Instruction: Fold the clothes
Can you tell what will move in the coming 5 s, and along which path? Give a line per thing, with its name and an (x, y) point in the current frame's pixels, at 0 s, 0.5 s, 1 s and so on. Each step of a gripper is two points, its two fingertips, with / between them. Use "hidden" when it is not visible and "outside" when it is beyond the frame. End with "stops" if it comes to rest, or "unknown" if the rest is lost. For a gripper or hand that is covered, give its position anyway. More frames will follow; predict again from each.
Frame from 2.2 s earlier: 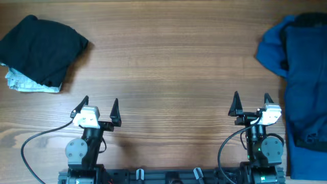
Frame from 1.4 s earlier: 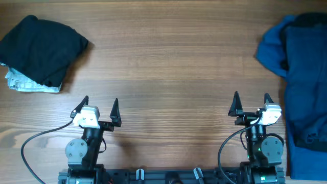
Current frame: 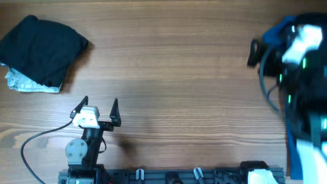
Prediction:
dark blue shorts: (316, 84) (316, 84) (316, 84) (316, 84) (312, 80) (255, 83) (190, 89) (190, 89) (190, 87) stops
robot's left gripper: (87, 97)/(114, 98) (87, 97)/(114, 98) (87, 97)/(114, 98) (87, 97)/(114, 98) (87, 97)/(114, 98) (87, 97)/(114, 98) (87, 97)/(114, 98) (87, 97)/(114, 98) (87, 97)/(114, 98) (89, 92)/(117, 97) (112, 16)/(138, 21)
robot's right gripper: (254, 38)/(287, 44) outside outside (325, 40)/(325, 40) (312, 17)/(312, 17) (147, 46)/(148, 46) (184, 46)/(195, 45) (209, 67)/(209, 67) (179, 47)/(179, 47) (226, 28)/(239, 29) (253, 35)/(269, 39)

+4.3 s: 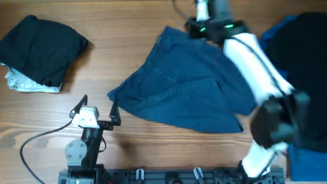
dark blue shorts: (190, 85) (191, 85) (191, 85) (191, 85) (184, 79) (168, 64) (157, 54) (157, 54) (157, 54) (160, 57) (165, 63)
robot's left gripper: (86, 96)/(114, 98) (93, 66)/(120, 72) (136, 17)/(157, 22) (162, 38)/(172, 43) (163, 41)/(165, 42) (110, 33)/(117, 31) (117, 31)/(137, 25) (116, 33)/(136, 27) (116, 33)/(136, 28) (115, 41)/(135, 35) (112, 43)/(133, 36)
robot's right gripper: (187, 26)/(195, 26) (246, 34)/(262, 37) (255, 38)/(272, 42) (255, 42)/(272, 45) (255, 43)/(272, 46) (255, 42)/(269, 45) (176, 41)/(188, 34) (175, 41)/(185, 35) (179, 45)/(180, 45) (203, 80)/(203, 80) (215, 111)/(224, 110)

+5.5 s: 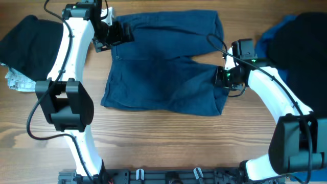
robot's left gripper: (112, 47)/(133, 40) (112, 47)/(133, 40) (112, 47)/(133, 40) (112, 47)/(133, 40) (112, 47)/(133, 40) (112, 47)/(133, 40) (121, 42)/(124, 41) stops
robot's right gripper: (212, 81)/(220, 83) (207, 81)/(216, 83) (210, 87)/(210, 87) (210, 98)/(219, 99) (211, 102)/(212, 102) (219, 124)/(220, 125) (217, 71)/(217, 71) (214, 62)/(214, 62) (214, 72)/(214, 72) (219, 67)/(219, 67) (213, 32)/(214, 32)

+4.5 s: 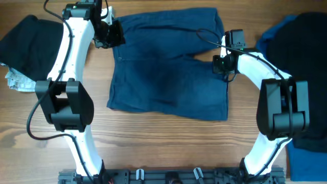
robot's left gripper: (120, 43)/(125, 42) (119, 42)/(125, 40) (118, 42)/(123, 40) (117, 40)/(124, 37) (126, 35)/(133, 33) (125, 41)/(133, 39) (125, 42)/(133, 40) (127, 44)/(130, 43) (128, 50)/(131, 49) (99, 42)/(114, 36) (90, 90)/(111, 79)
robot's right gripper: (219, 67)/(219, 67) (213, 32)/(214, 32) (209, 45)/(209, 45) (214, 55)/(217, 56) (229, 35)/(235, 36) (224, 32)/(229, 34) (221, 36)/(226, 37) (223, 29)/(223, 29) (231, 11)/(234, 12) (234, 15)/(257, 23) (205, 86)/(230, 93)

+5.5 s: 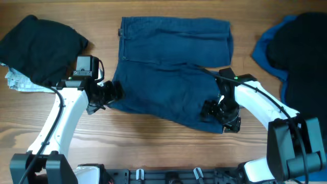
dark blue shorts: (172, 71) (172, 71) (172, 71) (172, 71) (169, 80) (169, 60) (168, 57) stops
robot's left gripper: (100, 106)/(122, 95) (106, 102)/(119, 94) (107, 110)/(124, 100) (116, 108)/(118, 106) (111, 115)/(111, 115) (102, 65)/(102, 65) (109, 45)/(110, 44) (103, 32)/(121, 21) (126, 28)/(126, 28) (122, 48)/(122, 48) (132, 29)/(132, 29)
robot's right gripper: (202, 121)/(225, 131) (204, 125)/(219, 133) (206, 127)/(216, 131) (210, 128)/(210, 128) (217, 127)/(217, 127) (218, 75)/(218, 75) (215, 45)/(215, 45) (194, 28)/(208, 31) (194, 30)/(194, 30) (202, 75)/(202, 75) (179, 72)/(179, 72)

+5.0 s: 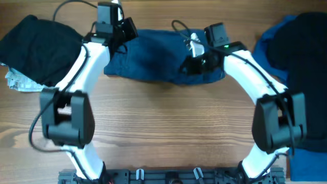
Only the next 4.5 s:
dark blue shorts: (166, 56) (165, 57) (165, 57) (165, 57) (165, 57) (165, 57) (167, 57) (174, 59) (174, 63) (174, 68)
robot's left gripper: (132, 29)/(132, 29) (134, 39)/(134, 39) (130, 45)/(130, 45) (104, 46)/(112, 43) (98, 75)/(117, 63) (114, 74)/(116, 72) (110, 61)/(111, 60) (122, 67)/(123, 67) (121, 74)/(122, 74) (131, 72)/(132, 72)
robot's right gripper: (179, 72)/(179, 72) (174, 76)/(175, 76) (191, 42)/(193, 42) (201, 25)/(201, 25) (173, 60)/(173, 60) (170, 72)/(170, 72) (166, 65)/(166, 65) (155, 91)/(155, 90) (167, 83)/(167, 83) (161, 70)/(161, 70)

